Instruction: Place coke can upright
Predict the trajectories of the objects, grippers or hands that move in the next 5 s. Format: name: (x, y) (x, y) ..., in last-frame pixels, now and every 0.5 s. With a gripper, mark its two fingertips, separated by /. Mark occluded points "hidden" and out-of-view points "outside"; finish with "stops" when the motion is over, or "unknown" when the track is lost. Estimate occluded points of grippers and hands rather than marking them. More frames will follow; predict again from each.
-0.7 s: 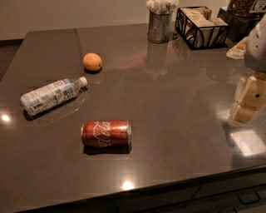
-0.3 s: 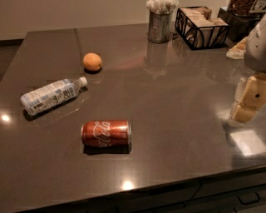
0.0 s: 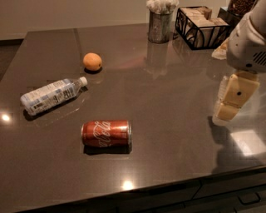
red coke can: (106, 134) (106, 134) (106, 134) (106, 134) (106, 134) (106, 134) (106, 134) (106, 130) (111, 112) (116, 93) (123, 82)
robot gripper: (218, 123)/(213, 56) (184, 124)/(182, 61) (156, 134)/(156, 73) (132, 147)/(133, 86) (107, 161)/(110, 100) (96, 163)/(100, 107) (93, 156)/(96, 117) (92, 145)/(96, 119) (96, 124)/(100, 99) (100, 101)/(105, 78) (107, 86)/(114, 66)

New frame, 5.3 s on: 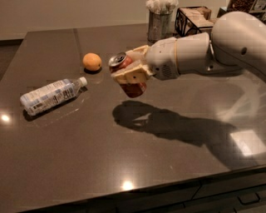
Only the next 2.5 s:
red coke can: (128, 75) (130, 77) (132, 78) (134, 79) (135, 79) (136, 79)
robot gripper: (113, 77)/(121, 59) (116, 77)/(124, 60) (120, 77)/(128, 61) (122, 77)/(131, 62) (123, 79)/(132, 61) (123, 80)/(133, 60)

